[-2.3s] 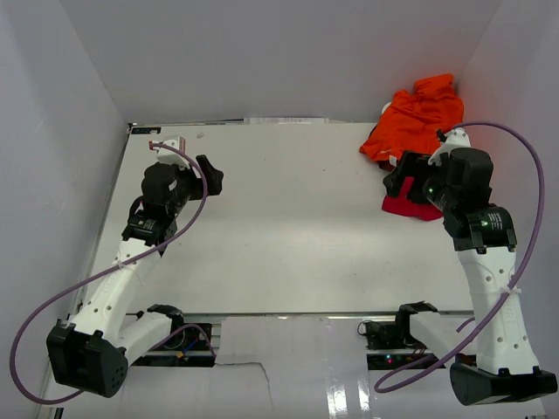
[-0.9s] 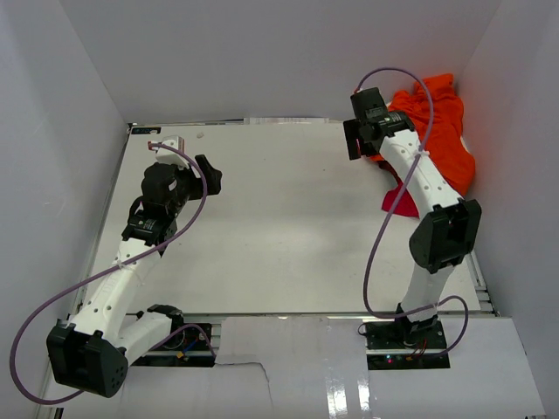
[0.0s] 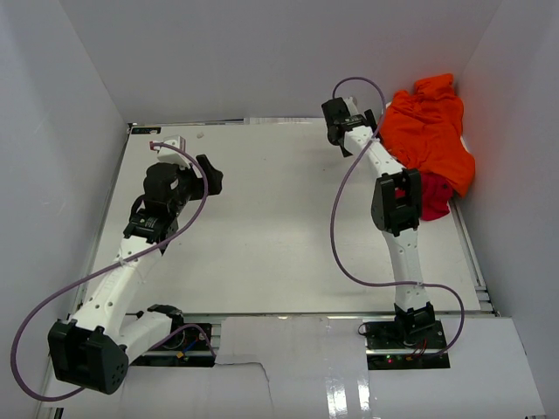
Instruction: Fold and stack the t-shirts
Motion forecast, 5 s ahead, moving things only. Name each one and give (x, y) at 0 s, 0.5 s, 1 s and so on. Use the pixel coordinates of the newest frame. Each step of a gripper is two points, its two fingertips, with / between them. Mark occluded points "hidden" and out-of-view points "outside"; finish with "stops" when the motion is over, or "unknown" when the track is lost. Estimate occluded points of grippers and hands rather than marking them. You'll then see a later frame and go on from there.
orange t-shirt: (425, 135) (425, 135) (425, 135) (427, 135) (429, 134) (430, 134) (429, 134) (429, 135) (427, 135) (422, 135) (385, 125)
robot's right gripper: (362, 151)/(383, 141) (365, 149)/(385, 141) (366, 157)/(384, 149) (382, 149)/(382, 148) (383, 151)/(387, 149) (371, 155)/(392, 146) (389, 142)/(400, 135) (392, 143)/(395, 141) (383, 140)/(383, 140) (376, 136)/(376, 136) (360, 99)/(360, 99)

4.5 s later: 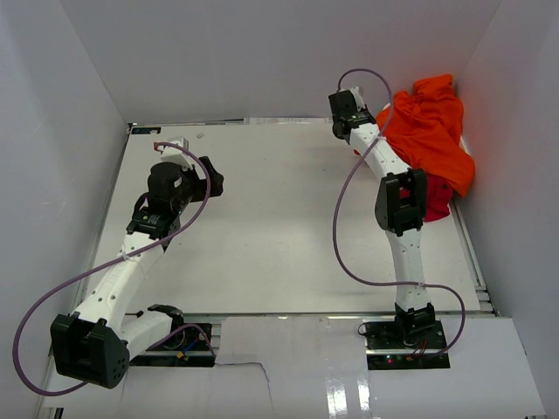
orange t-shirt: (423, 135) (386, 125) (318, 165) (316, 193) (327, 218) (335, 238) stops
robot's right gripper: (376, 135)/(376, 135) (359, 99)/(359, 99) (326, 117)/(326, 117) (342, 139)/(342, 139) (376, 220)/(376, 220) (368, 212)/(396, 213) (333, 221)/(355, 216) (306, 226)/(325, 219) (306, 225)/(323, 218) (317, 215)/(317, 215) (335, 179)/(335, 179)

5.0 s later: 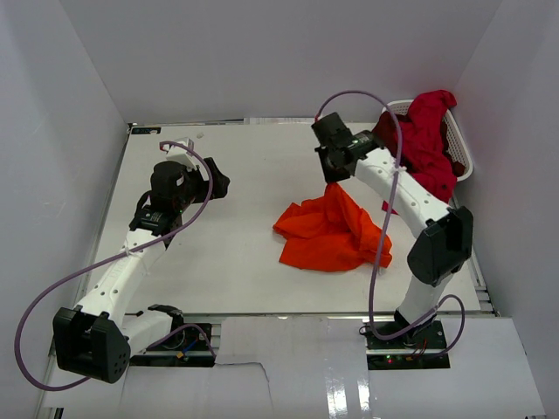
orange t-shirt: (335, 235) (351, 225) (351, 220) (353, 218) (355, 216) (355, 216) (355, 216) (355, 215) (352, 207) (347, 197) (341, 194)
robot's left gripper: (202, 182)/(228, 179) (207, 183)/(232, 181) (230, 174)/(252, 175) (270, 175)/(279, 191) (300, 184)/(306, 203) (295, 191)/(301, 206) (297, 205)/(302, 218) (298, 216)/(302, 226) (300, 210)/(300, 210) (291, 163)/(291, 163) (269, 138)/(269, 138)
robot's right gripper: (335, 179)/(335, 179) (383, 151)/(383, 151) (398, 131)/(398, 131) (405, 127)/(405, 127) (400, 125)/(400, 125) (396, 126)/(396, 126) (396, 126)/(396, 126) (396, 126)/(396, 126) (396, 126)/(396, 126) (396, 124)/(396, 124) (402, 104)/(402, 104)

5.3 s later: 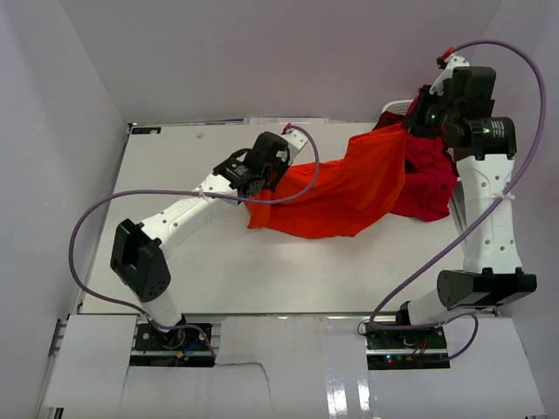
orange t-shirt: (338, 192) (337, 197) (337, 197) (336, 197) (336, 197) (335, 196) (335, 196) (335, 196) (335, 195) (336, 193) (322, 188)
robot's left gripper: (271, 174)/(271, 174) (282, 201)/(284, 202) (267, 192)/(285, 205) (255, 206)/(275, 222) (254, 220)/(271, 235) (245, 227)/(261, 242) (251, 226)/(263, 240) (255, 227)/(263, 238) (262, 225)/(262, 225) (251, 181)/(251, 181) (229, 159)/(229, 159)
robot's right gripper: (404, 123)/(404, 123) (405, 135)/(405, 135) (414, 133)/(414, 133) (411, 134)/(411, 134) (407, 134)/(407, 134) (404, 130)/(404, 130) (404, 130)/(404, 130) (404, 130)/(404, 130) (404, 130)/(404, 130) (394, 128)/(394, 128) (373, 125)/(373, 125)

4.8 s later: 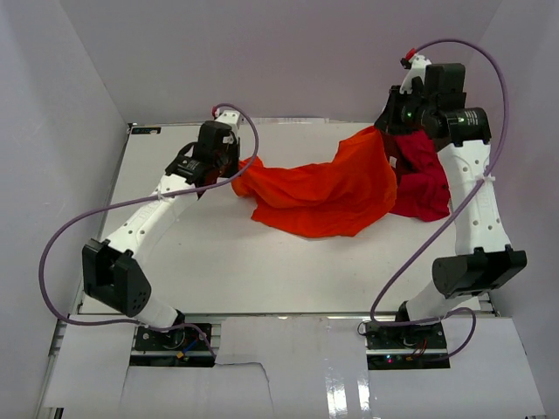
orange t-shirt: (327, 190) (314, 187) (304, 189) (291, 189) (307, 204) (315, 237) (291, 253) (276, 232) (310, 193) (303, 247) (287, 263)
robot's left gripper: (236, 165)/(236, 165) (215, 158)/(215, 158) (186, 138)/(186, 138) (142, 135)/(142, 135) (108, 137)/(108, 137) (74, 171)/(74, 171) (96, 193)/(96, 193) (143, 189)/(143, 189) (141, 189)/(141, 189) (125, 189)/(125, 189) (144, 187)/(144, 187)
robot's right gripper: (377, 124)/(377, 124) (362, 130)/(362, 130) (401, 102)/(401, 102) (457, 89)/(457, 89) (534, 113)/(534, 113) (537, 156)/(537, 156) (483, 158)/(483, 158) (445, 128)/(445, 128) (462, 116)/(462, 116) (455, 152)/(455, 152) (439, 141)/(439, 141)

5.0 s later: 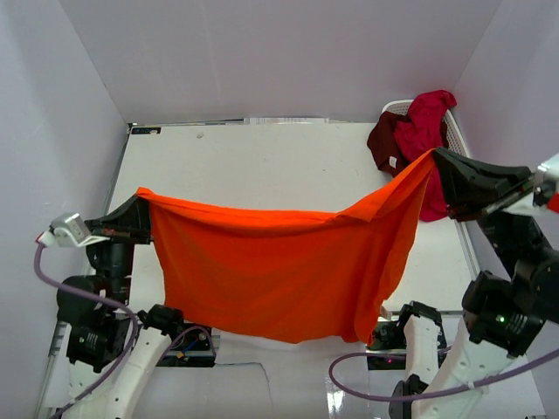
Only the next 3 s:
orange t-shirt: (286, 264) (300, 215) (297, 209) (293, 207) (289, 203) (283, 196) (283, 196)
robot's left gripper: (145, 187)/(145, 187) (182, 156)/(182, 156) (198, 154)/(198, 154) (205, 143)/(205, 143) (206, 136)/(206, 136) (214, 128)/(214, 128) (213, 126)/(213, 126)
robot's right gripper: (439, 141)/(439, 141) (435, 106)/(435, 106) (374, 116)/(374, 116) (352, 110)/(352, 110) (349, 114)/(349, 114) (352, 116)/(352, 116) (349, 129)/(349, 129)

